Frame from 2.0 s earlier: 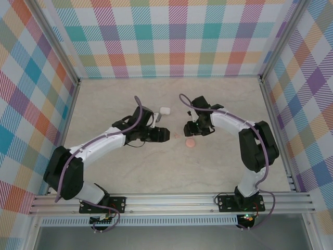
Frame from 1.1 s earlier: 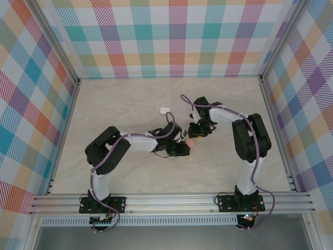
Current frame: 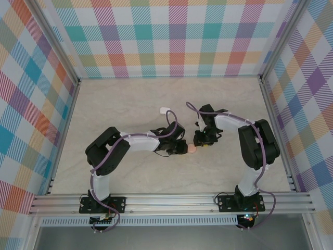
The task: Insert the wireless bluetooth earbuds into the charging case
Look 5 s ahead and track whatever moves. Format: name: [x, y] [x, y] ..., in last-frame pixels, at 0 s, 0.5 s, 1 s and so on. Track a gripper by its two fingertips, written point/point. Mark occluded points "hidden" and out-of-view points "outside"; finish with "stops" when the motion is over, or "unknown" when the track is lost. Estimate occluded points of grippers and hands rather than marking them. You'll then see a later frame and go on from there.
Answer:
round pink charging case: [191, 148] [191, 148] [191, 148] [191, 149] [191, 149] [191, 149] [191, 149] [191, 148] [186, 140] [181, 124] [179, 120]
robot's left gripper: [183, 150]/[185, 150] [171, 147]/[180, 147] [179, 147]/[186, 145] [184, 146]/[190, 144] [186, 147]/[192, 145] [187, 148]/[192, 146] [188, 149]/[192, 147] [189, 149]/[192, 148] [182, 137]/[184, 136] [177, 120]/[179, 120] [178, 118]/[179, 119]
robot's right gripper: [196, 146]/[201, 146] [200, 143]/[206, 144] [194, 146]/[199, 148] [194, 146]/[197, 147] [194, 147]/[197, 148] [194, 147]/[196, 148] [193, 146]/[196, 148] [194, 146]/[197, 148] [198, 132]/[203, 135] [192, 118]/[196, 118] [185, 117]/[188, 116]

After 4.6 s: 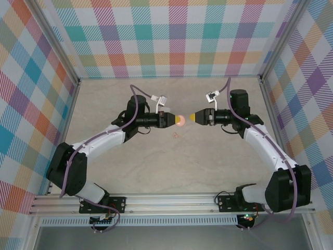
robot's left gripper: [178, 120]/[179, 120] [178, 118]/[179, 119] [178, 118]/[179, 119] [177, 117]/[179, 119] [177, 118]/[179, 119] [178, 118]/[181, 119] [179, 118]/[180, 119] [177, 116]/[179, 118] [178, 118]/[179, 122] [177, 122]/[178, 125] [178, 125]/[179, 129]
robot's right gripper: [190, 117]/[194, 116] [183, 118]/[186, 117] [181, 119]/[181, 118] [180, 117]/[181, 117] [180, 116]/[181, 115] [180, 116]/[181, 115] [181, 115]/[182, 115] [184, 117]/[188, 114] [181, 122]/[186, 118] stops

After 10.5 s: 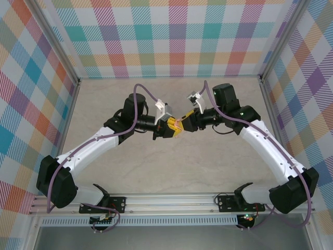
round pink charging case: [178, 124] [179, 122] [179, 120] [180, 119] [180, 118] [177, 123] [173, 127] [171, 129] [169, 131] stops
robot's left gripper: [180, 127]/[181, 131] [181, 128]/[181, 131] [182, 122]/[182, 128] [182, 122]/[182, 126] [182, 121]/[182, 124] [178, 125]/[179, 128] [171, 131]/[172, 134] [168, 134]/[169, 138] stops
robot's right gripper: [179, 124]/[182, 120] [179, 123]/[180, 121] [180, 119]/[182, 117] [181, 117]/[182, 115] [181, 118]/[186, 113] [188, 114]/[195, 109] [187, 124]/[196, 122] [177, 132]/[183, 131] [175, 138]/[180, 136] [177, 137]/[181, 135] [180, 136]/[184, 135]

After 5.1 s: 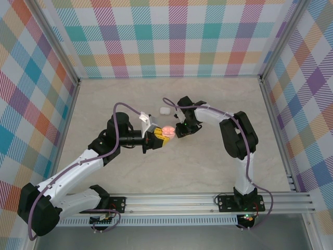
round pink charging case: [169, 132] [169, 132] [169, 132] [168, 132] [169, 131] [171, 130] [173, 129] [175, 128] [179, 128] [180, 126] [180, 123]
pink earbud: hidden hidden hidden hidden hidden hidden hidden [187, 120] [181, 123] stops
robot's left gripper: [167, 135]/[168, 139] [167, 136]/[168, 139] [167, 136]/[168, 139] [167, 136]/[168, 139] [167, 136]/[168, 139] [169, 134]/[170, 136] [172, 133]/[174, 135] [175, 132]/[176, 134] [179, 131]/[180, 133] [180, 129]/[182, 131] [181, 126]/[182, 128]
robot's right gripper: [180, 136]/[184, 135] [179, 135]/[183, 133] [178, 136]/[184, 133] [179, 135]/[184, 133] [182, 135]/[185, 134] [192, 132]/[195, 132] [190, 123]/[193, 123] [187, 118]/[190, 117] [178, 118]/[181, 117] [179, 116]/[182, 114] [179, 115]/[182, 114]

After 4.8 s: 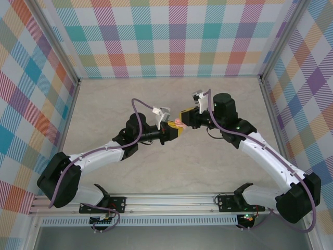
round pink charging case: [180, 124] [179, 122] [179, 120] [179, 120] [178, 119] [178, 119] [177, 119] [175, 120] [169, 121] [168, 124] [168, 126]
pink earbud: [182, 122] [181, 122] [180, 121] [180, 121] [179, 120] [179, 120] [179, 119] [176, 119] [171, 121] [169, 124] [169, 125]
robot's left gripper: [181, 128]/[182, 129] [181, 125]/[182, 127] [181, 124]/[182, 126] [180, 123]/[182, 125] [180, 123]/[182, 125] [180, 123]/[182, 125] [179, 123]/[181, 125] [177, 124]/[179, 126] [169, 126]/[171, 128] [168, 128]/[169, 131] [167, 129]/[169, 132]
robot's right gripper: [179, 115]/[182, 113] [179, 116]/[182, 114] [178, 116]/[181, 114] [178, 116]/[181, 114] [178, 118]/[182, 116] [178, 120]/[183, 116] [183, 120]/[189, 117] [188, 117]/[197, 114] [183, 124]/[192, 124] [177, 132]/[184, 133] [175, 132]/[180, 134]

